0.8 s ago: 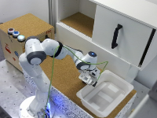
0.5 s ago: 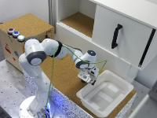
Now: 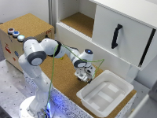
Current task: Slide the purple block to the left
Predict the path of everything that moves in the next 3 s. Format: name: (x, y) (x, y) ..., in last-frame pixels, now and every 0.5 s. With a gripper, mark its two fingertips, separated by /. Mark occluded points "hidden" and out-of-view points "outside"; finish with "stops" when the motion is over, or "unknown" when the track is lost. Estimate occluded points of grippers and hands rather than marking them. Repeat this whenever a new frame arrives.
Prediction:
purple block: (80, 78) (78, 77) (75, 76) (73, 74) (69, 72) (66, 70) (64, 70)
gripper: (83, 77)/(83, 77) (82, 75)/(82, 75) (80, 74)/(80, 74) (77, 71)/(77, 71) (73, 69)/(73, 69) (70, 66)/(70, 66) (66, 64)/(66, 64)

